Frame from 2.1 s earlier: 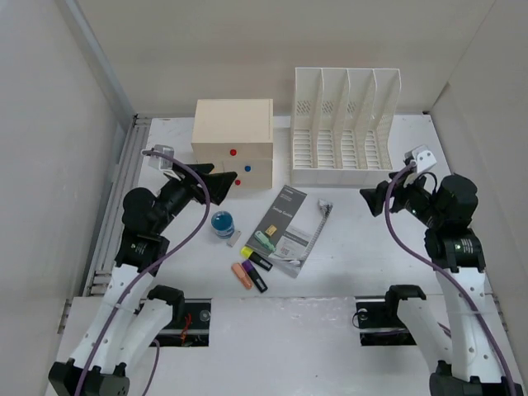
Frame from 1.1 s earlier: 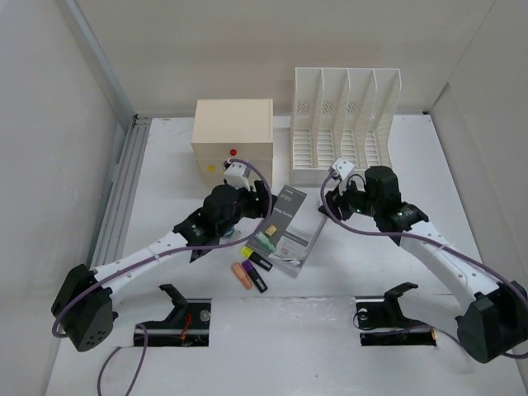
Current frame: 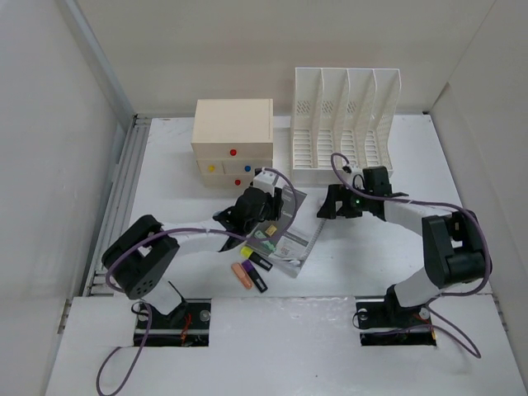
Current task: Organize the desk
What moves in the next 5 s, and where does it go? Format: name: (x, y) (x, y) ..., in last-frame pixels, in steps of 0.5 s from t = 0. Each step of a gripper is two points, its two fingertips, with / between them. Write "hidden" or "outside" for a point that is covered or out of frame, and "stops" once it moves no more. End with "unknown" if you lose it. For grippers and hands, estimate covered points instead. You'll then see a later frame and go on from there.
grey setup guide booklet: (289, 232) (288, 232) (282, 236) (300, 225) (304, 214) (310, 190) (329, 144) (344, 120) (341, 110) (329, 114) (322, 128)
small tan eraser: (271, 230) (270, 231) (264, 234) (282, 224) (286, 220) (278, 235) (276, 239) stops
mint green highlighter: (265, 241) (264, 241) (258, 246) (276, 236) (276, 236) (264, 251) stops
robot's left gripper: (272, 197)/(282, 201) (284, 202)/(287, 204) (294, 209)/(296, 210) (294, 203)/(300, 205) (290, 197)/(298, 200) (285, 195)/(294, 198) (281, 190)/(290, 194) (278, 195)/(287, 199) (275, 198)/(284, 201) stops
robot's right gripper: (317, 215)/(334, 214) (309, 212)/(322, 211) (310, 218)/(312, 218) (331, 204)/(331, 204) (334, 194)/(334, 194) (330, 177)/(331, 177) (351, 137)/(352, 136) (373, 104)/(374, 104) (362, 107)/(364, 107) (334, 104)/(335, 104) (328, 111)/(329, 111)

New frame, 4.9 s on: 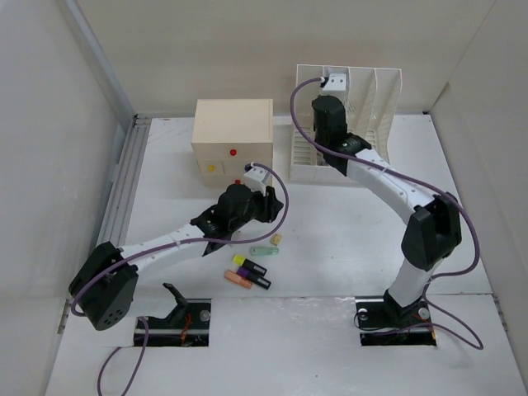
wide drawer with red knob: (233, 150) (233, 150) (233, 150) (233, 150) (233, 150) (233, 150) (233, 150) (233, 151) (234, 152) (234, 162) (233, 163)
robot's left gripper: (273, 200)/(282, 203) (267, 197)/(286, 205) (263, 182)/(283, 190) (217, 154)/(250, 163) (214, 172)/(249, 173) (207, 159)/(231, 156) (224, 159)/(240, 157) (227, 155)/(236, 154) (234, 156)/(239, 156) (234, 179)/(240, 179) (223, 193)/(254, 194)
robot's right gripper: (329, 111)/(330, 111) (309, 123)/(336, 123) (318, 108)/(350, 91) (317, 172)/(343, 157) (322, 175)/(346, 157) (324, 177)/(346, 156) (324, 177)/(347, 155) (324, 177)/(347, 156) (324, 177)/(347, 156) (323, 179)/(345, 157) (316, 188)/(334, 163)

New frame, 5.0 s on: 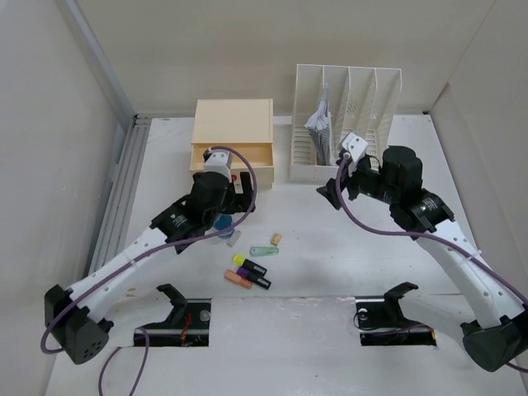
blue round jar: (223, 224) (223, 224) (223, 224) (223, 224) (223, 224) (223, 224) (222, 219) (219, 206) (217, 180) (228, 164) (233, 157)
robot's left gripper: (223, 193)/(254, 194) (148, 188)/(177, 177) (149, 194)/(181, 181) (140, 196)/(170, 183) stops
robot's right gripper: (316, 188)/(334, 163) (271, 240)/(268, 211) (241, 230)/(239, 203) (225, 234)/(221, 208) (223, 234)/(221, 210) (223, 234)/(222, 214) (224, 231)/(223, 210) (220, 218)/(219, 195) (216, 192)/(219, 166) (228, 170)/(236, 146) (240, 148)/(252, 127)

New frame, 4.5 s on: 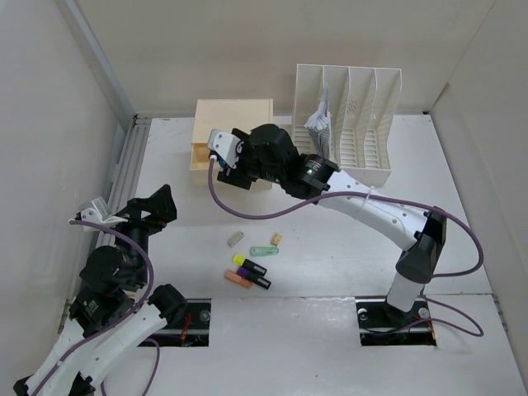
blue round jar: (228, 164) (233, 157) (237, 151) hidden (245, 158) (245, 158) hidden hidden hidden hidden hidden
wide drawer with red knob: (233, 163) (233, 163) (233, 163) (233, 164) (233, 164) (233, 163) (233, 155) (233, 150) stops
robot's left gripper: (139, 198)/(167, 184) (139, 198)/(167, 184) (139, 198)/(167, 184) (139, 198)/(167, 184) (139, 198)/(167, 184) (139, 198)/(167, 184) (139, 198)/(167, 184) (140, 198)/(168, 184) (177, 196)/(192, 186) (211, 194)/(220, 188) (207, 174)/(218, 166)
robot's right gripper: (228, 170)/(236, 146) (240, 148)/(252, 127) (236, 163)/(246, 141) (234, 168)/(246, 141) (237, 155)/(237, 155) (239, 187)/(239, 187) (238, 169)/(238, 169) (243, 154)/(243, 154) (259, 167)/(270, 142) (300, 124)/(300, 124) (302, 131)/(302, 131)

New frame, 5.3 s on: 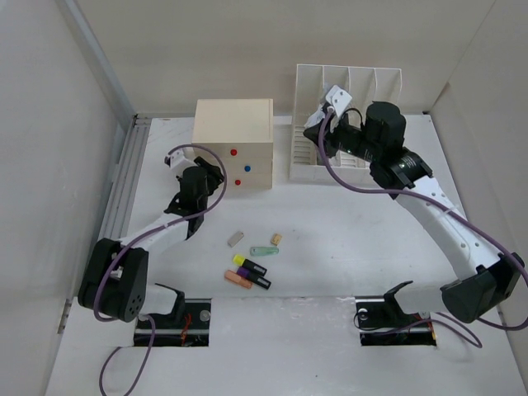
robot's left gripper: (207, 173)/(216, 167) (205, 173)/(213, 166) (211, 172)/(215, 168) (207, 173)/(213, 168) (209, 171)/(213, 168) (207, 186)/(210, 183) (199, 209)/(212, 198) (202, 201)/(217, 192) (177, 164)/(184, 164) (176, 178)/(198, 183) (170, 179)/(193, 184)
robot's right gripper: (303, 131)/(303, 131) (303, 133)/(303, 133) (303, 135)/(303, 135) (302, 136)/(302, 136) (302, 136)/(302, 136) (300, 138)/(300, 138) (293, 147)/(296, 142) (279, 200)/(278, 190) (257, 230)/(252, 220) (237, 236)/(232, 226) (236, 245)/(233, 239)

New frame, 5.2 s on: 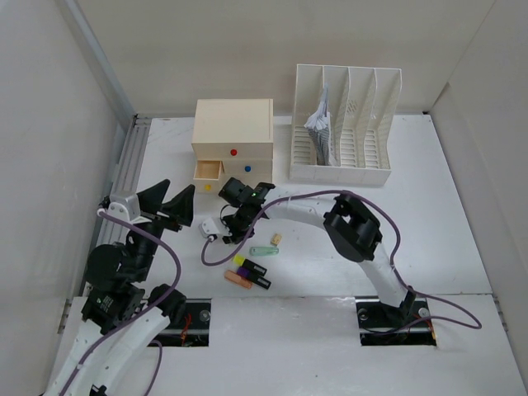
robot's right gripper: (235, 243)/(233, 240) (223, 219)/(221, 214) (208, 175)/(208, 170) (206, 173)/(208, 161) (207, 181)/(207, 170) (262, 234)/(256, 228) (277, 247)/(270, 242) (276, 245)/(268, 239) (268, 235)/(267, 234) (220, 175)/(220, 171) (207, 170)/(208, 167)

